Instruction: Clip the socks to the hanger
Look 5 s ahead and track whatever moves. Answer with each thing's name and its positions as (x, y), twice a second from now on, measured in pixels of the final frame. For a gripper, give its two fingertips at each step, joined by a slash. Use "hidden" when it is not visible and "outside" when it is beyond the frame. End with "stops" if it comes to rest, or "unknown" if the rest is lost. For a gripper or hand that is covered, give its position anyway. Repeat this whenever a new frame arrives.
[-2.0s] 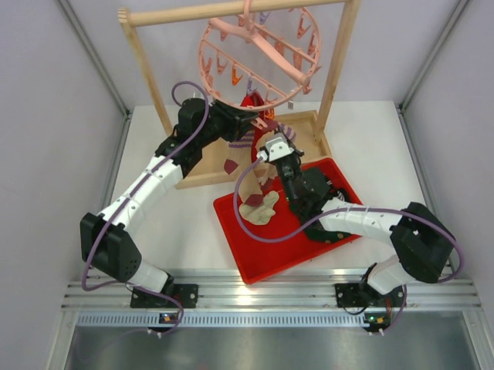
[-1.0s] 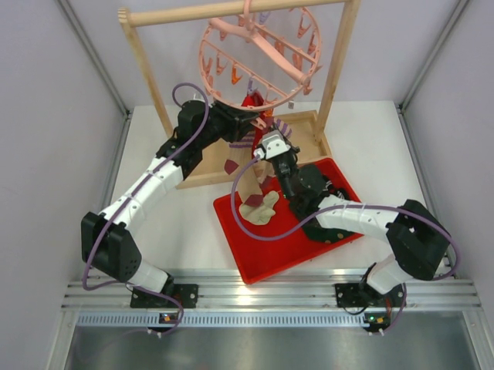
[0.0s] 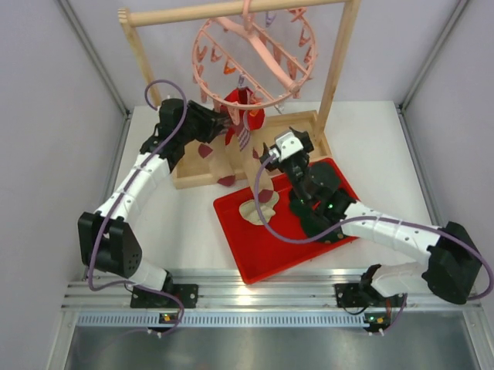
beige sock with maroon toe and striped cuff: (252, 159) (240, 162) (239, 162) (241, 162) (245, 165) (250, 166) (248, 166) (247, 166) (247, 166) (249, 166) (245, 165)
robot's left gripper: (223, 126)/(227, 117) (210, 106)/(215, 97) (202, 126)/(213, 114) (202, 125)/(217, 121) (213, 127)/(225, 126) (222, 127)/(233, 128) (233, 130)/(244, 133) (250, 119)/(260, 122) (245, 115)/(254, 117) (253, 114)/(258, 115) (246, 111)/(246, 111)
robot's right gripper: (265, 142)/(289, 128) (280, 151)/(308, 135) (270, 157)/(286, 140) (264, 134)/(278, 122) (268, 117)/(275, 112) (257, 126)/(267, 114) (255, 120)/(259, 117) (253, 121)/(254, 119) (253, 120)/(254, 119) (255, 119)/(256, 117) (257, 123)/(263, 116)

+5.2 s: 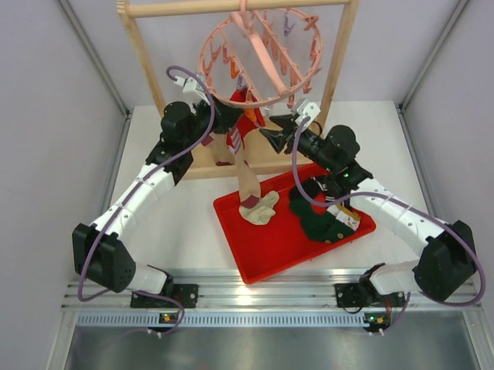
robot's right gripper: (260, 128)/(269, 118) (249, 132)/(259, 120) (250, 125)/(262, 113) (248, 117)/(250, 115) (246, 117)/(247, 115) (245, 117)/(247, 115) (245, 117)/(246, 116) (247, 116)/(248, 114) (256, 147)/(270, 130) (299, 186)/(313, 170) (314, 188)/(325, 183)

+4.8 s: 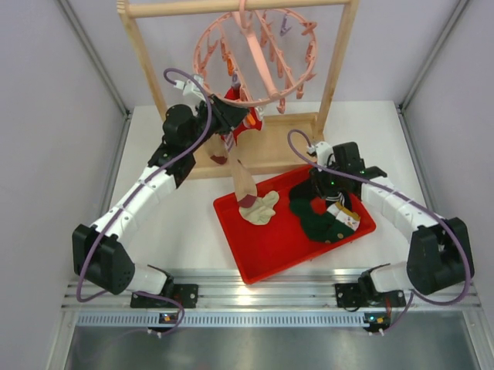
black sock with white stripes: (308, 188) (306, 188) (288, 196) (284, 215) (280, 205) (280, 205) (283, 190) (281, 158) (271, 147) (264, 149) (261, 145)
robot's right gripper: (315, 191)/(322, 186) (313, 190)/(320, 187) (288, 194)/(288, 194) (291, 225)/(289, 212) (274, 210)/(281, 200) (271, 208)/(277, 202) (281, 196)/(282, 196) (279, 155)/(279, 155) (272, 142)/(272, 142) (263, 146)/(263, 145) (261, 140)/(261, 140)

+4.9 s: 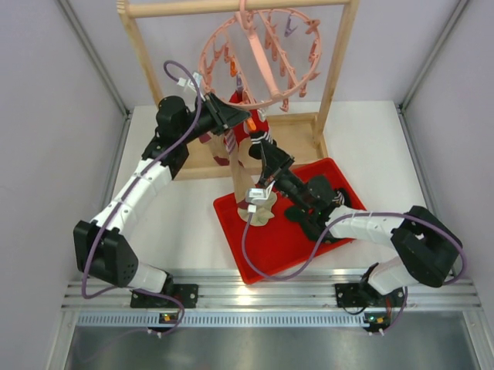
black sock with white stripes: (261, 145) (261, 145) (260, 145) (259, 146) (259, 144) (259, 142) (258, 138) (257, 139) (252, 140) (248, 140) (246, 141)
robot's left gripper: (248, 116)/(250, 115) (249, 116)/(251, 115) (247, 117)/(249, 115) (247, 117)/(249, 116) (247, 118)/(248, 116) (246, 118)/(248, 117) (247, 119)/(248, 117) (248, 131)/(253, 125) (249, 123)/(250, 121) (243, 122)/(245, 121) (242, 124)/(243, 123)
robot's right gripper: (261, 140)/(261, 140) (261, 140)/(261, 139) (259, 141)/(259, 141) (258, 142)/(258, 141) (259, 141)/(259, 141) (258, 137)/(259, 136) (257, 130)/(257, 130) (256, 131)/(256, 130) (257, 133)/(258, 129) (273, 154)/(280, 136) (265, 131)/(272, 121)

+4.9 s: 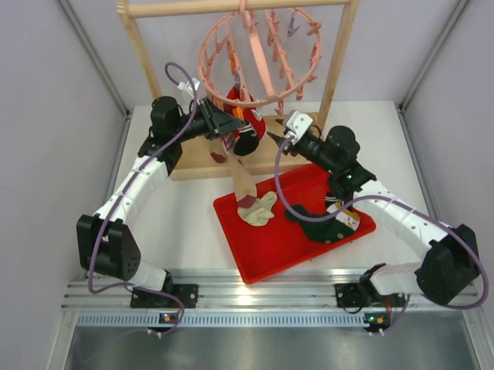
robot's left gripper: (242, 124)/(243, 122) (242, 124)/(244, 123) (242, 125)/(244, 123) (239, 126)/(243, 122) (225, 118)/(232, 120) (247, 126)/(255, 127) (252, 119)/(260, 120) (259, 114)/(261, 115) stops
robot's right gripper: (268, 131)/(276, 120) (256, 127)/(266, 117) (255, 123)/(262, 116) (257, 114)/(258, 113) (257, 114)/(259, 113) (261, 122)/(263, 121) (261, 123)/(263, 122) (258, 127)/(262, 124) (255, 139)/(260, 132) (252, 137)/(257, 130) (257, 128)/(261, 124)

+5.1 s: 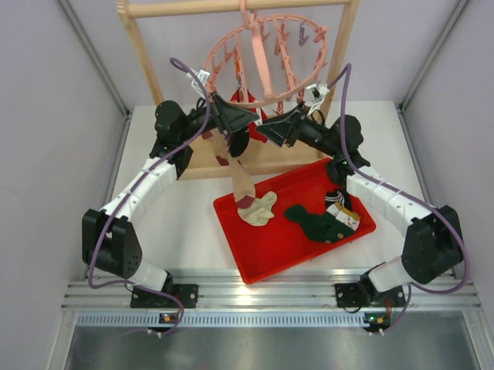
robot's left gripper: (257, 114)/(258, 115) (257, 115)/(258, 115) (249, 115)/(256, 113) (243, 112)/(254, 110) (242, 113)/(254, 110) (246, 113)/(255, 110) (250, 110)/(250, 110) stops
robot's right gripper: (257, 126)/(260, 121) (255, 123)/(257, 121) (256, 122)/(258, 120) (249, 121)/(252, 119) (252, 121)/(255, 119) (252, 121)/(255, 119) (248, 125)/(257, 117) (273, 159)/(293, 136) (302, 200)/(313, 191) (332, 192)/(341, 187) (332, 192)/(339, 188)

